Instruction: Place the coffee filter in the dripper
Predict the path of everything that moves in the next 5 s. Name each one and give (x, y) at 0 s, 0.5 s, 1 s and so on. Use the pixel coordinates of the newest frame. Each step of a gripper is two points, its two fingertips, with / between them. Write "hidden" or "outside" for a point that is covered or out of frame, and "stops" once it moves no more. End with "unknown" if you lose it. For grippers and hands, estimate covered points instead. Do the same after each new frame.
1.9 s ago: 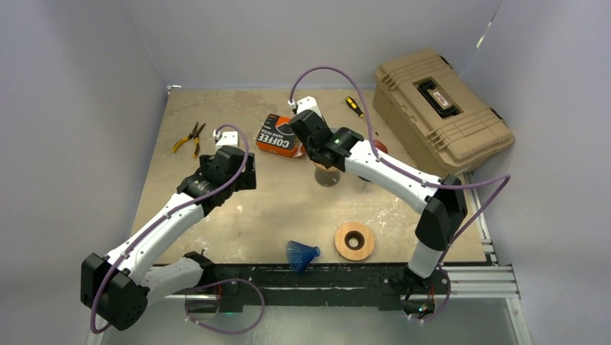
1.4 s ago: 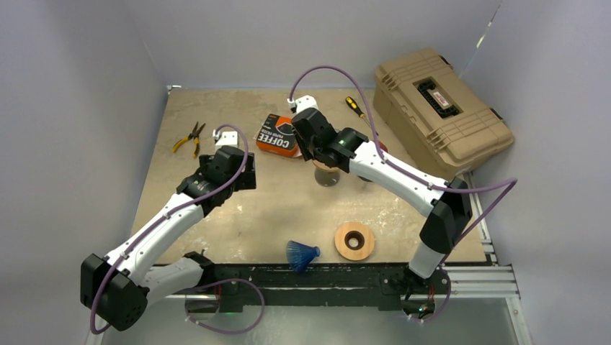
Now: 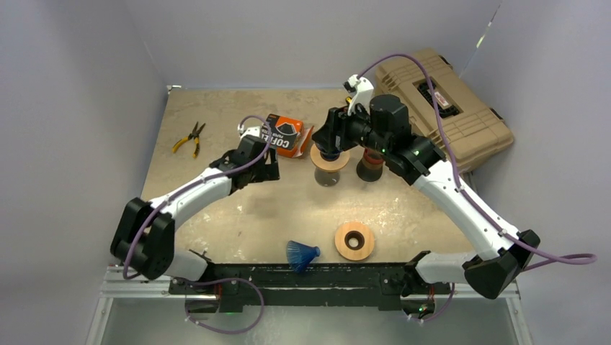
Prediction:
orange coffee filter box: (284, 135) (284, 135) (286, 134) (288, 139) (288, 150) (288, 161) (288, 166) stops
robot's left gripper: (248, 175)/(275, 173) (253, 145)/(278, 142) (263, 137)/(280, 135) (268, 142)/(271, 141) (269, 165)/(270, 165) (268, 177)/(280, 173) (248, 184)/(272, 175) (250, 183)/(270, 173) (262, 183)/(271, 177) (268, 179)/(274, 175) (270, 181)/(275, 177)
robot's right gripper: (313, 135)/(330, 129) (314, 138)/(331, 132) (313, 139)/(329, 133) (312, 140)/(328, 134) (315, 143)/(331, 138) (316, 150)/(331, 145) (315, 152)/(331, 147) (315, 154)/(330, 149) stops

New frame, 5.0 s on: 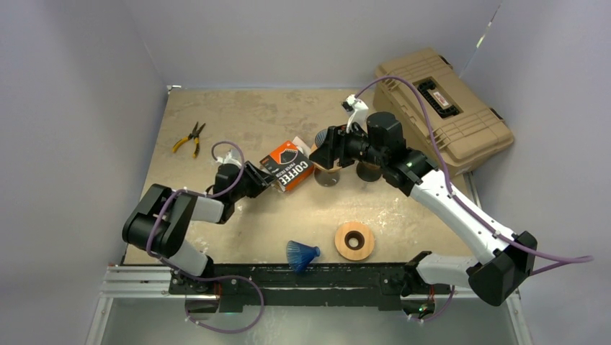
orange coffee filter box: (288, 166) (288, 166) (288, 166) (286, 167) (273, 174) (263, 182) (264, 180) (266, 178) (268, 176) (264, 177) (263, 178)
robot's left gripper: (270, 182)/(275, 177) (268, 180)/(272, 176) (272, 180)/(277, 176) (276, 176)/(277, 176) (257, 183)/(258, 183) (236, 201)/(247, 194) (231, 200)/(245, 189) (236, 198)/(250, 186) (238, 190)/(252, 178) (240, 184)/(254, 173) (232, 187)/(248, 176)
robot's right gripper: (311, 156)/(326, 151) (311, 155)/(326, 150) (310, 151)/(325, 146) (304, 145)/(321, 139) (269, 163)/(288, 151) (257, 172)/(276, 161) (256, 177)/(273, 169) (264, 166)/(283, 159) (265, 171)/(283, 165) (270, 169)/(273, 168) (265, 170)/(280, 166)

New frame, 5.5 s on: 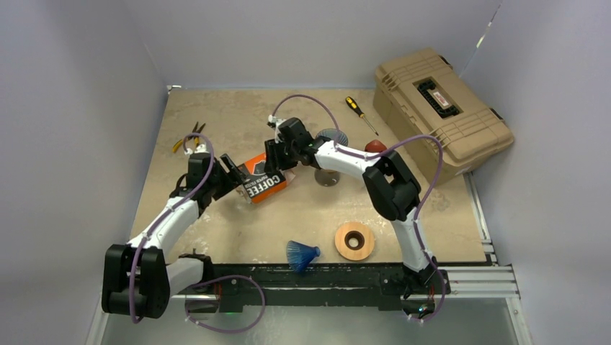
robot's right gripper: (266, 170)/(276, 167) (273, 169)/(273, 169) (272, 169)/(284, 166) (264, 167)/(281, 162) (260, 168)/(269, 165) (261, 167)/(270, 166) (257, 167)/(274, 164) (257, 172)/(264, 171) (259, 171)/(262, 171) (257, 162)/(276, 157) (264, 150)/(286, 144)

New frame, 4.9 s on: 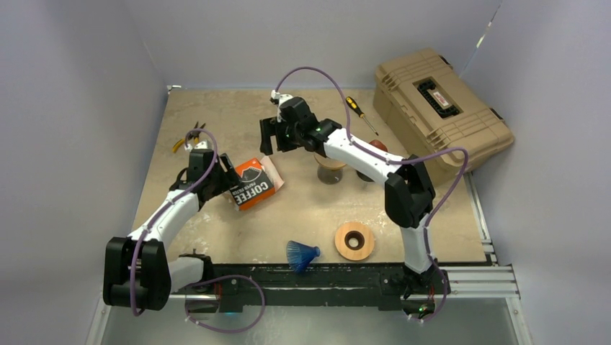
orange coffee filter box: (254, 183) (254, 183) (254, 183) (254, 183) (254, 183) (254, 183) (254, 183) (268, 179) (268, 179) (265, 181) (264, 182)
robot's left gripper: (222, 188)/(240, 179) (222, 187)/(240, 178) (222, 188)/(240, 179) (222, 188)/(240, 179) (222, 188)/(239, 179) (222, 188)/(239, 180) (224, 192)/(241, 184) (249, 192)/(265, 185) (237, 194)/(256, 185) (226, 192)/(238, 183) (233, 190)/(239, 184)
robot's right gripper: (262, 150)/(283, 144) (272, 143)/(296, 137) (283, 140)/(308, 134) (288, 137)/(314, 131) (300, 125)/(327, 120) (315, 141)/(340, 136) (322, 144)/(348, 140) (319, 133)/(346, 129) (305, 128)/(330, 121) (251, 150)/(275, 137) (243, 164)/(265, 151)

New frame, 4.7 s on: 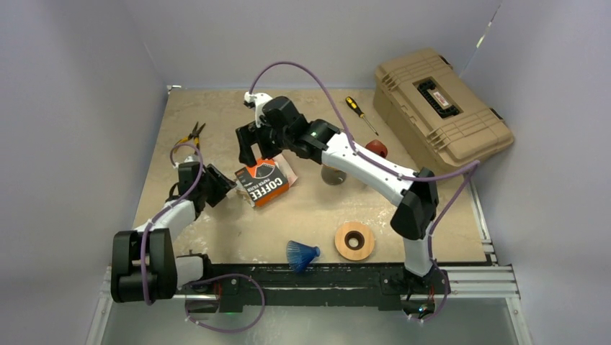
orange coffee filter box: (264, 182) (264, 182) (259, 185) (255, 186) stops
white paper coffee filter: hidden hidden hidden hidden hidden hidden hidden hidden (281, 179) (300, 188) (305, 190)
robot's left gripper: (226, 193)/(235, 184) (236, 187)/(238, 184) (231, 189)/(232, 188) (227, 188)/(228, 188) (225, 179)/(226, 179) (216, 171)/(218, 171) (210, 151)/(211, 151) (235, 149)/(235, 149) (293, 180)/(294, 180) (295, 180)/(295, 181) (297, 185)/(297, 186)
robot's right gripper: (241, 158)/(264, 145) (242, 163)/(264, 150) (241, 165)/(263, 153) (244, 181)/(265, 168) (243, 189)/(265, 175) (245, 188)/(267, 174) (231, 158)/(256, 142) (258, 128)/(282, 114) (297, 127)/(318, 116) (314, 153)/(330, 138) (320, 180)/(332, 163)

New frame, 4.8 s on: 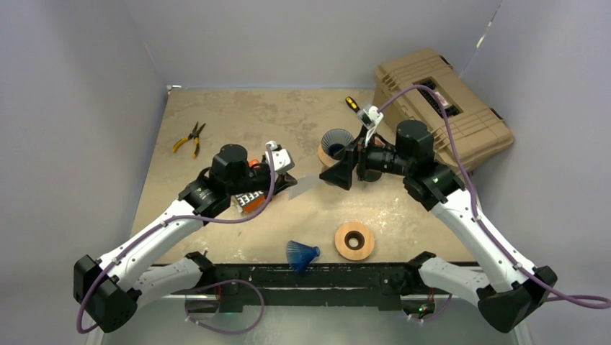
white paper coffee filter: (304, 187) (307, 195) (310, 196) (310, 189) (311, 199) (312, 199) (314, 198) (315, 198) stops
robot's left gripper: (297, 181)/(297, 182) (293, 190)/(294, 191) (296, 189)/(296, 191) (297, 188)/(298, 190) (299, 189)/(299, 191) (301, 189)/(301, 190) (305, 191)/(306, 192) (307, 191)/(307, 193) (308, 191)/(308, 192) stops
robot's right gripper: (321, 173)/(334, 156) (320, 188)/(330, 172) (320, 190)/(329, 173) (319, 195)/(330, 178) (322, 186)/(334, 172) (322, 186)/(335, 170) (319, 192)/(325, 180) (316, 191)/(319, 185) stops

